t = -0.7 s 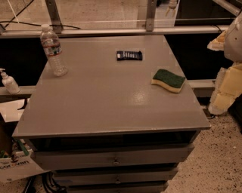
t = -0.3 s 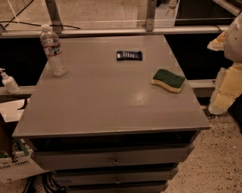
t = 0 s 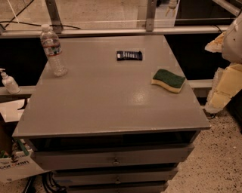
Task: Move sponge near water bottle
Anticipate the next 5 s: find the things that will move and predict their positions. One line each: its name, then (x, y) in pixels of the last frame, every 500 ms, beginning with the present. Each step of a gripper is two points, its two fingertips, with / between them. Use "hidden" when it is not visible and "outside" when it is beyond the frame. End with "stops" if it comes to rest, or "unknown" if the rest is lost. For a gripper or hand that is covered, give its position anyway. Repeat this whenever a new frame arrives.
green and yellow sponge: (168, 80) (168, 80) (168, 80) (168, 80) (168, 80) (168, 80) (162, 74) (147, 69) (121, 74) (99, 79) (86, 75)
robot gripper with yellow fingers: (210, 111)/(206, 48) (186, 103)/(189, 52) (170, 98)/(179, 55) (163, 95)/(176, 58) (163, 96)/(178, 63) (166, 91)/(177, 72) (161, 83)/(170, 69) (148, 77)/(156, 62) (123, 82)/(130, 67) (102, 88)/(107, 72) (88, 84)/(93, 69)

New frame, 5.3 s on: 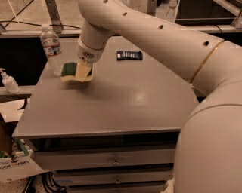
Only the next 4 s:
green and yellow sponge: (78, 72) (77, 69) (79, 67) (81, 69) (82, 71) stops
robot gripper with yellow fingers: (80, 80)/(85, 65) (79, 77)/(84, 63) (81, 75)/(85, 61) (83, 77)/(87, 62) (84, 80)/(88, 63) (87, 78)/(92, 54) (89, 75)/(96, 46) (97, 70)/(105, 37) (114, 60)/(124, 26)

